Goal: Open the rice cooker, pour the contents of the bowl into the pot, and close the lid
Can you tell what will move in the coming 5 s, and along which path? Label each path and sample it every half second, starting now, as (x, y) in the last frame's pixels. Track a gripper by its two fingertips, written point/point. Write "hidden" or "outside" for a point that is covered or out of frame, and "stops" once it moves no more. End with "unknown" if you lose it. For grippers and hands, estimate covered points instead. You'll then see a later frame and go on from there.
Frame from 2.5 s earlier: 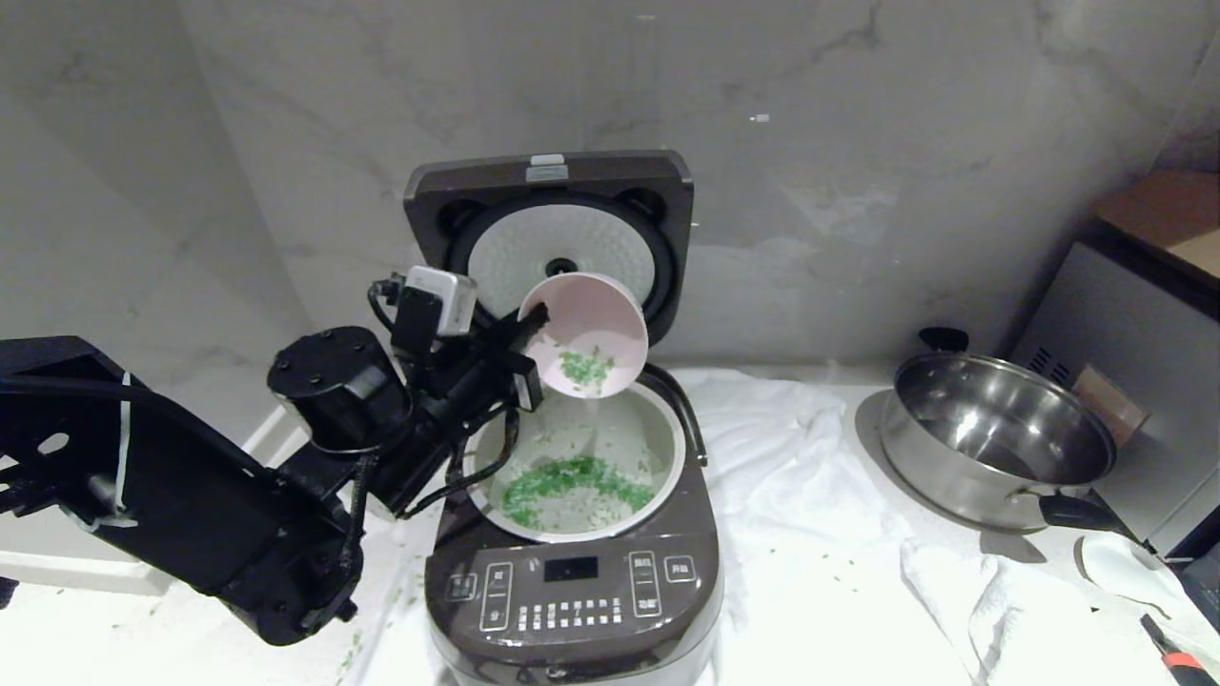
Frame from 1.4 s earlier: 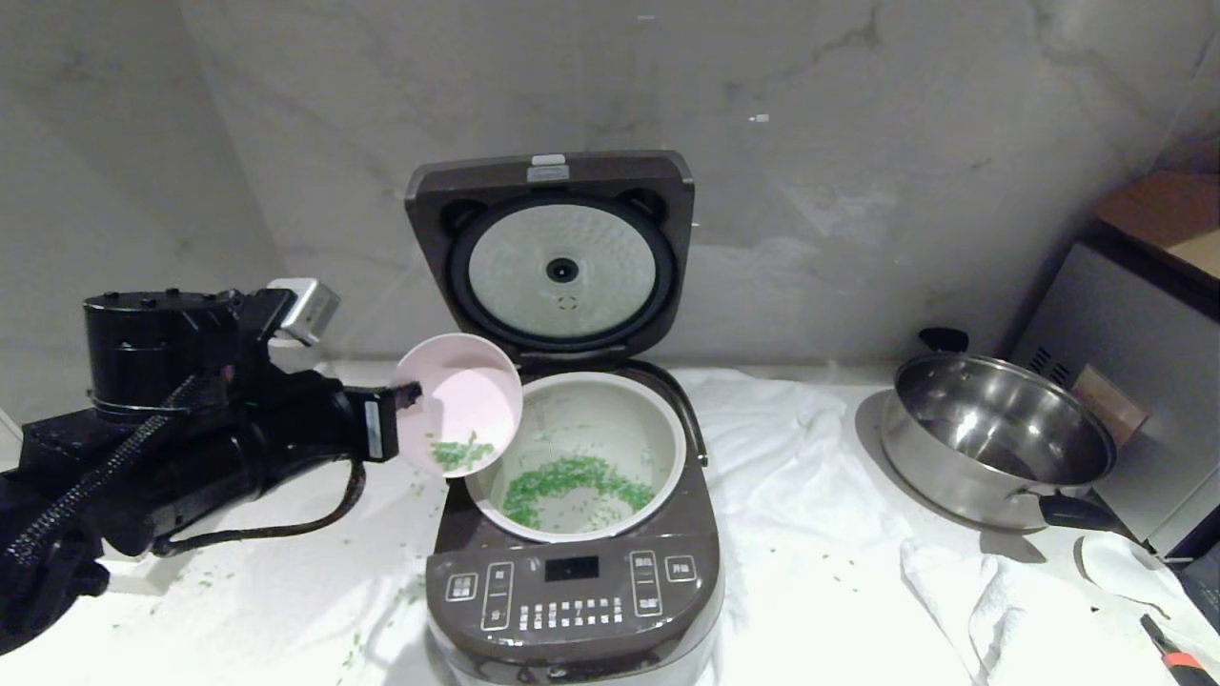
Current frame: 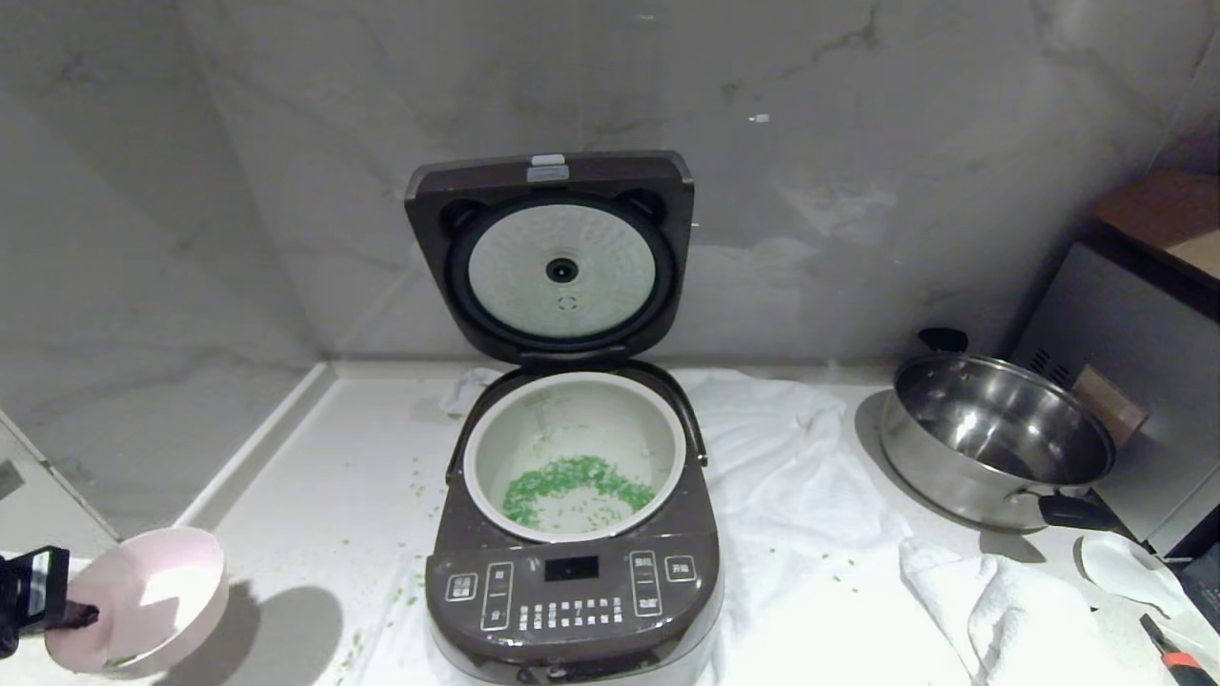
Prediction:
pink bowl: (137, 602) (128, 656) (114, 665) stops
robot's left gripper: (84, 620)/(88, 618) outside outside outside/(86, 680) (14, 679)/(108, 622) (100, 623)/(193, 584) (199, 569)/(248, 579) (185, 540)/(186, 543) outside outside outside

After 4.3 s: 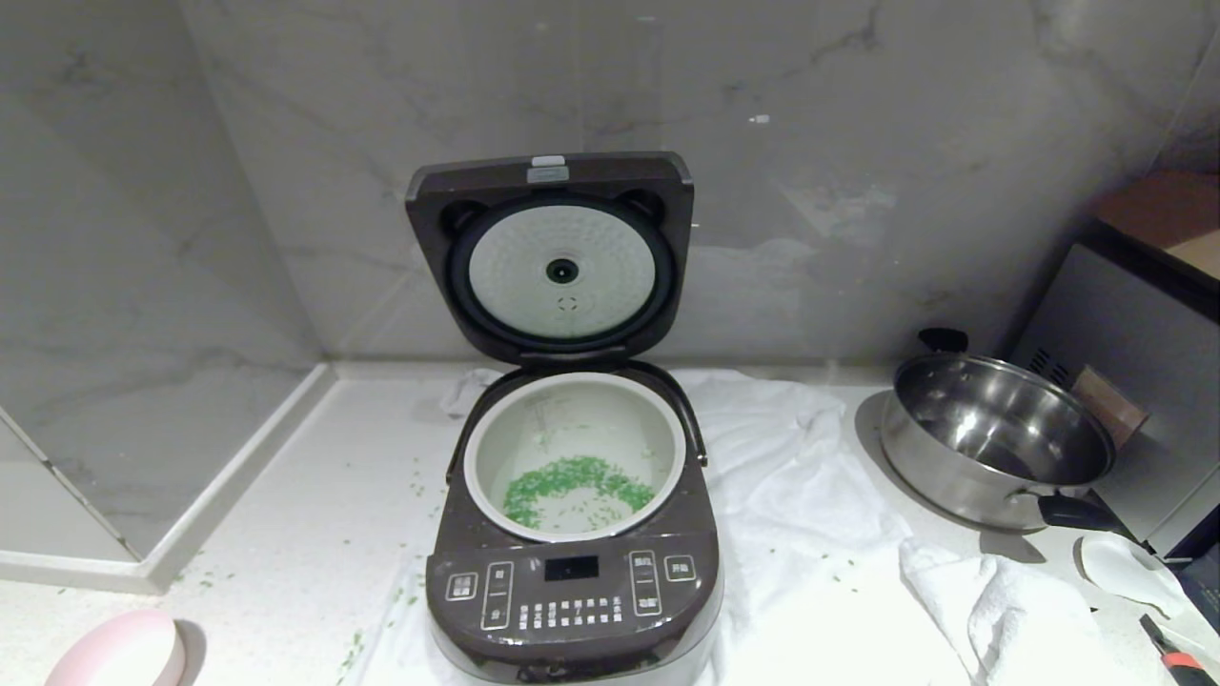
pink bowl: (116, 665) (116, 665) (116, 665) (116, 665) (116, 665) (116, 665) (141, 632) (179, 577) (321, 514) (518, 461) (615, 451)
chrome faucet handle: hidden hidden hidden hidden hidden hidden hidden hidden hidden (80, 454) (203, 409)

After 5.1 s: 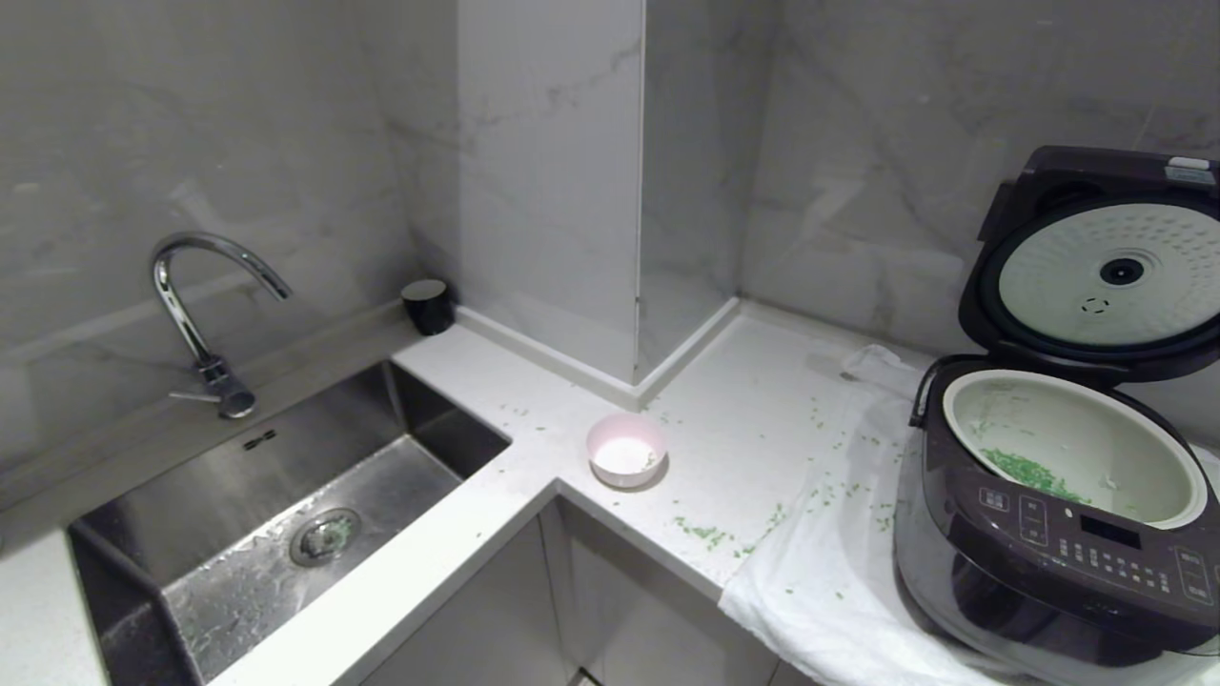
pink bowl: (627, 450) (627, 467) (627, 482) stops
chrome faucet handle: (221, 402) (208, 415) (196, 427) stops
robot's left gripper: outside outside outside outside (48, 513)/(53, 512) (162, 479)/(167, 477) (154, 477)/(158, 475) (136, 478)/(139, 476) (143, 446)/(184, 422) (133, 459)/(199, 418) (111, 453)/(182, 402)

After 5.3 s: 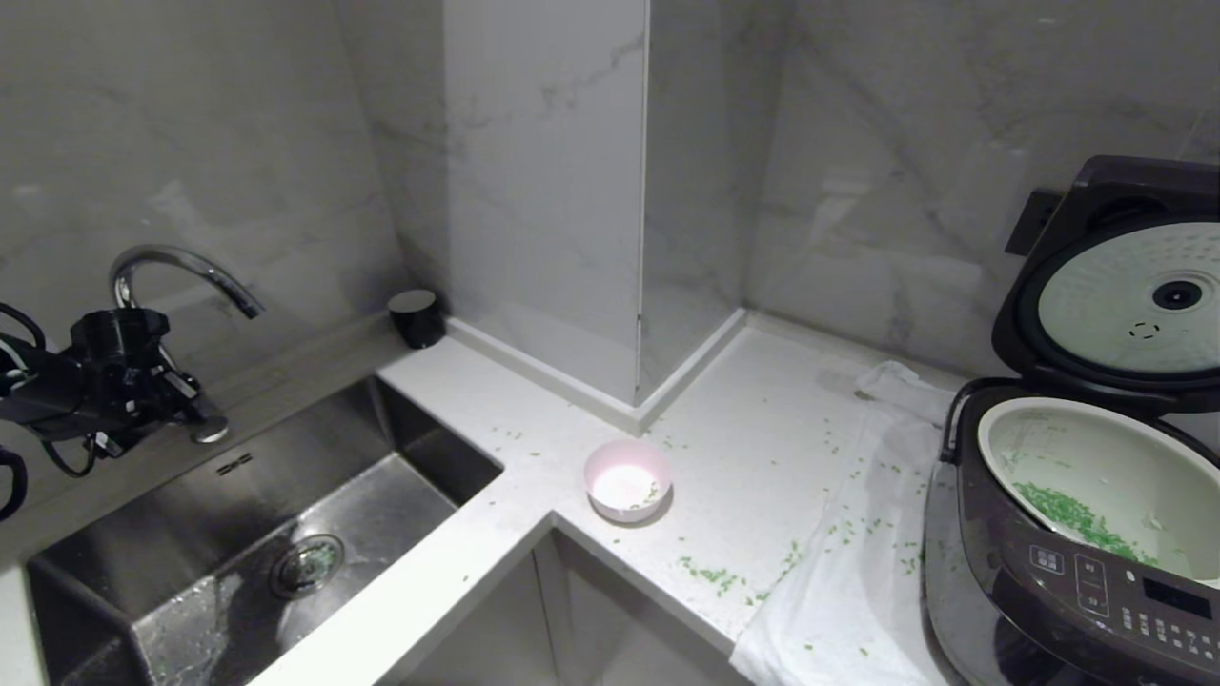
robot's left gripper: (114, 443)/(186, 391) (109, 454)/(182, 400) (117, 438)/(155, 410) (134, 424)/(138, 421) (136, 431)/(140, 429) (136, 429)/(140, 426) (135, 429)/(140, 426) (134, 426)/(138, 423) (120, 437)/(151, 415) (102, 442)/(161, 399) (117, 499)/(190, 444)

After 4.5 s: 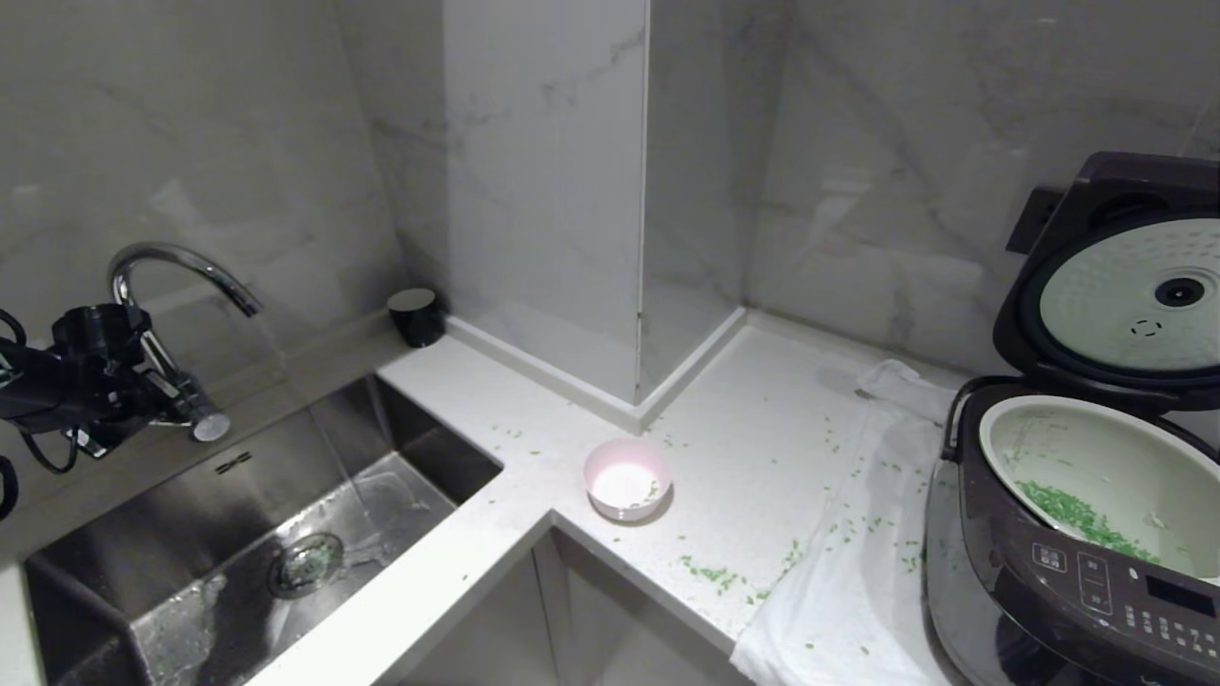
pink bowl: (627, 482) (627, 482) (627, 482) (627, 482) (627, 482) (627, 482) (627, 482) (627, 482) (625, 482) (629, 494) (591, 487)
robot's left gripper: (101, 442)/(161, 399) (119, 504)/(193, 448) (171, 539)/(254, 476) (314, 502)/(401, 461) (443, 425)/(526, 401) (537, 426)/(617, 419) (551, 464)/(628, 466) (556, 483)/(629, 491) (571, 488)/(613, 493) (590, 497)/(594, 497) (554, 479)/(558, 479)

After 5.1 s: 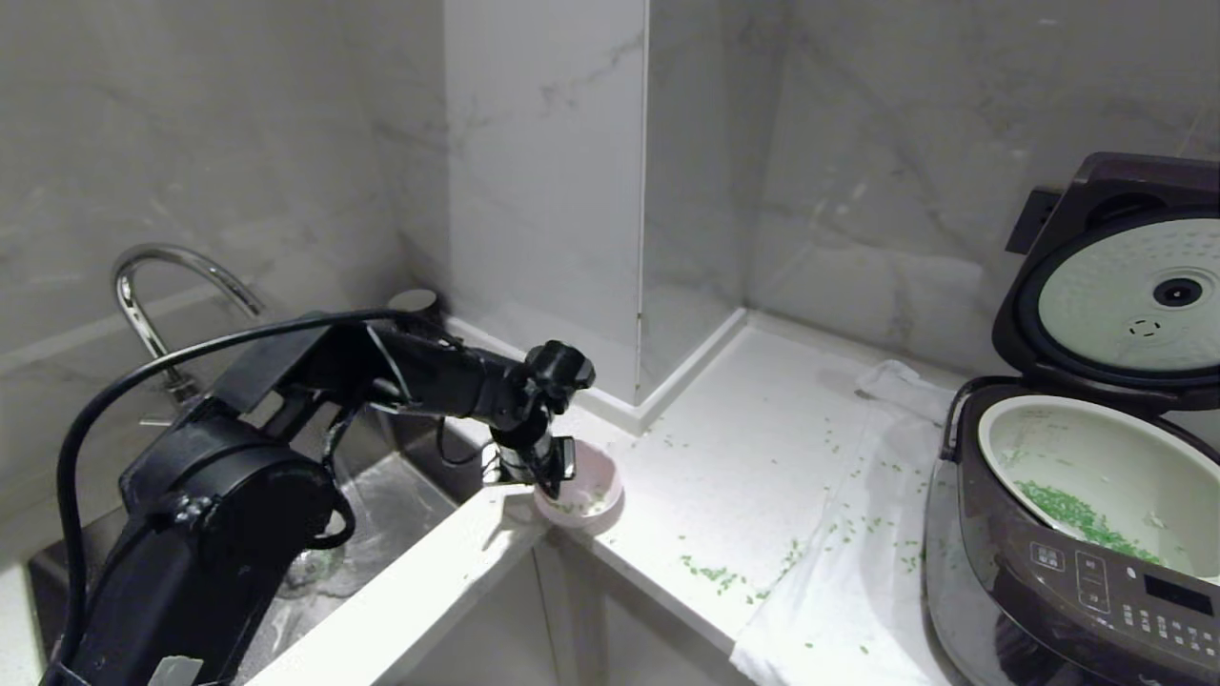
pink bowl: (578, 484) (506, 465) (427, 445) (352, 418) (320, 421) (308, 421) (307, 421) (309, 420) (311, 420) (312, 423) (330, 434)
robot's left gripper: (535, 476)/(538, 476) (470, 469)/(474, 468) (386, 452)/(389, 450) (314, 434)/(317, 432) (282, 438)/(285, 436) (266, 441)/(269, 439) (279, 441)/(282, 439) (275, 437)/(277, 434) (273, 436)/(276, 434) (275, 441)/(278, 439) (299, 453)/(301, 451)

